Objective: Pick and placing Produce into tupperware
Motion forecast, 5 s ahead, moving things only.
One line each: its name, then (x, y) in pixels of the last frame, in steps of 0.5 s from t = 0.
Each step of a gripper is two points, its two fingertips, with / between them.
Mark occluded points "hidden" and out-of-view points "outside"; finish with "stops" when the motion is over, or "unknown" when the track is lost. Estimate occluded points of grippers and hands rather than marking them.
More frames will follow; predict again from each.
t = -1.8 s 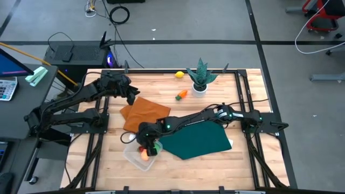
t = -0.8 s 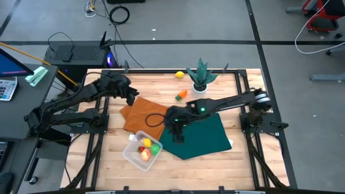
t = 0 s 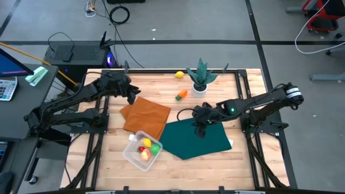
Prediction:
robot's left gripper: (139, 88)/(141, 91) (141, 84)/(143, 86) (141, 83)/(143, 85) (142, 80)/(144, 82) (147, 82)/(149, 84) (151, 83)/(153, 85) (149, 82)/(151, 84) (140, 79)/(143, 81) (136, 79)/(138, 81) stops
robot's right gripper: (191, 125)/(193, 121) (190, 115)/(192, 111) (187, 107)/(189, 104) (187, 108)/(188, 105) (188, 107)/(189, 104) (188, 107)/(187, 102) (182, 102)/(180, 97) (180, 105)/(177, 99) (180, 103)/(177, 96) (180, 104)/(177, 96) (183, 101)/(180, 93)

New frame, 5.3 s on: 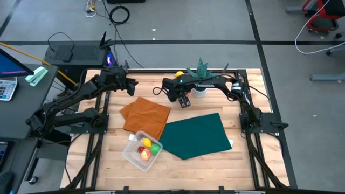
orange toy carrot: (183, 94) (185, 95) (186, 95) hidden hidden hidden hidden hidden (140, 142) (136, 144) (135, 143)
robot's left gripper: (136, 80)/(138, 82) (136, 80)/(138, 82) (136, 80)/(138, 82) (136, 80)/(138, 82) (136, 80)/(138, 82) (136, 80)/(138, 82) (137, 81)/(139, 83) (140, 86)/(142, 88) stops
robot's right gripper: (182, 99)/(179, 92) (185, 100)/(183, 93) (184, 100)/(182, 95) (177, 99)/(175, 95) (163, 100)/(162, 96) (159, 114)/(158, 109) (159, 132)/(159, 127) (153, 146)/(154, 141) (137, 148)/(138, 143) (133, 150)/(134, 145) (130, 149)/(132, 144)

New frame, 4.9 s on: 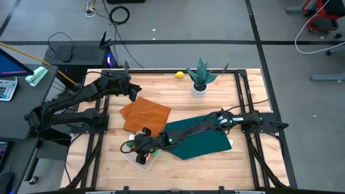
robot's right gripper: (131, 149)/(132, 144) (129, 146)/(130, 141) (132, 147)/(133, 142) (133, 148)/(134, 143) (133, 150)/(134, 143) (139, 141)/(140, 132) (173, 123)/(174, 116) (196, 109)/(199, 103) (206, 110)/(210, 107) (219, 95)/(224, 96) (227, 86)/(232, 87)

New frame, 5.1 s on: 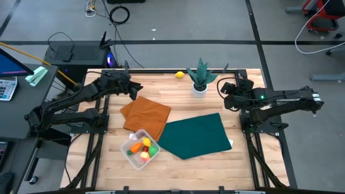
robot's left gripper: (141, 84)/(143, 87) (145, 81)/(148, 83) (166, 68)/(168, 71) (171, 62)/(175, 68) (177, 66)/(181, 74) (178, 67)/(182, 75) (178, 69)/(182, 77) (176, 68)/(181, 74) (177, 71)/(182, 77) (174, 70)/(180, 76) (178, 66)/(184, 71)
robot's right gripper: (228, 84)/(232, 87) (223, 81)/(228, 82) (222, 80)/(227, 81) (223, 80)/(228, 80) (222, 81)/(227, 81) (221, 83)/(226, 83) (221, 83)/(225, 83) (221, 83)/(224, 83) stops

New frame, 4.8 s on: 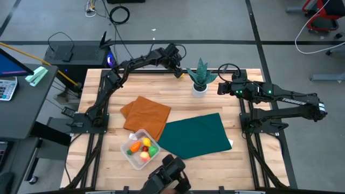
yellow toy lemon: (180, 74) (179, 75) (176, 75) (176, 77) (176, 78) (177, 78) hidden hidden hidden (184, 85) (185, 85)
robot's left gripper: (177, 68)/(182, 74) (179, 63)/(185, 69) (178, 64)/(184, 70) (177, 68)/(183, 73) (173, 69)/(180, 73) (174, 72)/(180, 76) (178, 77)/(183, 82) (178, 82)/(182, 88) (180, 85)/(182, 88) stops

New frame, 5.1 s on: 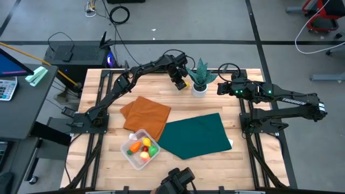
robot's left gripper: (181, 85)/(182, 87) (181, 79)/(181, 80) (181, 79)/(186, 83) (181, 80)/(187, 84) (183, 80)/(190, 84) (181, 81)/(187, 85) (185, 79)/(191, 83) (185, 80)/(191, 84) (184, 81)/(190, 85) (184, 81)/(190, 84) (187, 81)/(191, 85)

